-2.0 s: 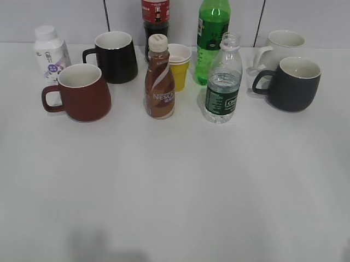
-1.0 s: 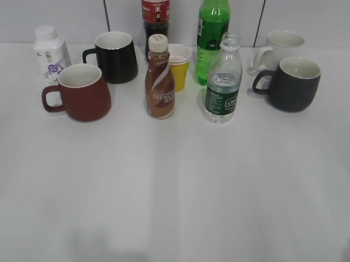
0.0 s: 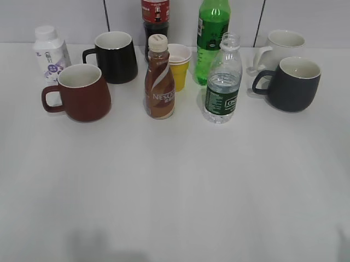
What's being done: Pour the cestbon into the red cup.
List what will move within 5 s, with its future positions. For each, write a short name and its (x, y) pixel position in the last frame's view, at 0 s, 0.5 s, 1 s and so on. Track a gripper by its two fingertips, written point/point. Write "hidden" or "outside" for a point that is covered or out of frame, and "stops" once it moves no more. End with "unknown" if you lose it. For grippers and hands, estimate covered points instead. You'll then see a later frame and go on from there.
red mug: (80, 93) (80, 93) (80, 93) (80, 93) (80, 93) (80, 93) (80, 93) (81, 92) (82, 91) (75, 89) (66, 87)
robot's left gripper: outside outside outside outside/(10, 87) (24, 107)/(39, 108) (38, 103)/(52, 105) (43, 95)/(57, 97) (50, 89)/(63, 91) (63, 86)/(65, 86) (57, 84)/(60, 85) (44, 74)/(47, 75)
robot's right gripper: outside outside outside (310, 70)/(341, 61) (294, 73)/(323, 64) (294, 73)/(323, 64) (294, 73)/(323, 64) (294, 73)/(323, 64) (294, 73)/(323, 64) (269, 81)/(298, 69) (220, 101)/(249, 87)

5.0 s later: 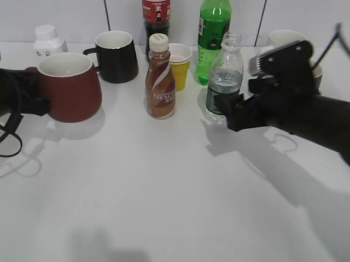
red mug: (66, 87) (94, 101) (121, 114) (147, 122) (167, 115) (161, 135) (164, 145) (165, 142) (165, 142) (165, 146) (164, 146)
clear Cestbon water bottle: (224, 81) (226, 79) (229, 77) (225, 69) (219, 65) (217, 65) (213, 68) (212, 70) (211, 72) (210, 74) (209, 75)
robot's left gripper: (44, 74)/(47, 75) (64, 76)/(67, 77) (99, 90)/(102, 92) (132, 109)/(135, 111) (147, 91)/(150, 93) (143, 105)/(145, 107) (148, 116)/(150, 118) stops
robot's right gripper: (220, 101)/(249, 87) (203, 98)/(230, 89) (209, 94)/(229, 88) (216, 80)/(236, 65) (204, 77)/(218, 52) (209, 71)/(219, 44) (208, 68)/(215, 41) (208, 68)/(214, 41) stops

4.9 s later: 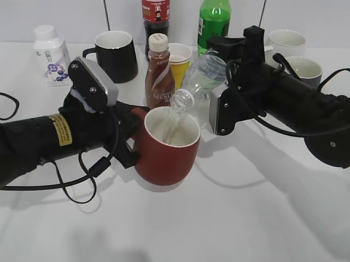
red mug: (164, 146) (164, 147) (164, 147) (164, 145) (164, 140) (165, 135) (140, 120) (100, 100) (85, 78) (95, 85) (97, 87)
clear Cestbon water bottle: (209, 75) (208, 75) (208, 75) (209, 74) (210, 69) (212, 64) (223, 49) (239, 29) (242, 30) (241, 36) (235, 45)
robot's left gripper: (148, 113)/(150, 116) (148, 114)/(150, 117) (148, 114)/(150, 117) (148, 115)/(150, 117) (148, 113)/(150, 116) (149, 105)/(151, 108) (127, 94)/(130, 96) (72, 85)/(76, 86) (47, 67)/(50, 67) (71, 79)/(74, 79) (65, 79)/(78, 81)
robot's right gripper: (210, 67)/(211, 42) (211, 66)/(211, 41) (211, 65)/(211, 40) (211, 64)/(211, 40) (210, 64)/(212, 39) (208, 65)/(215, 38) (197, 60)/(215, 36) (212, 40)/(236, 26) (216, 47)/(240, 38) (217, 52)/(240, 43) (214, 63)/(237, 54)

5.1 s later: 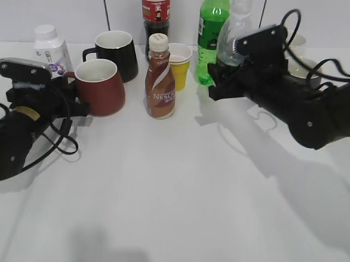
clear Cestbon water bottle: (234, 47) (229, 66) (227, 71) stops
robot's left gripper: (64, 81)/(78, 84) (48, 80)/(65, 83) (26, 64)/(44, 66) (12, 64)/(31, 66) outside outside outside outside outside outside outside
robot's right gripper: (213, 67)/(234, 59) (209, 84)/(229, 77) (204, 92)/(232, 85) (214, 104)/(244, 97) (235, 136)/(265, 126) (295, 191)/(327, 176) outside outside outside outside outside

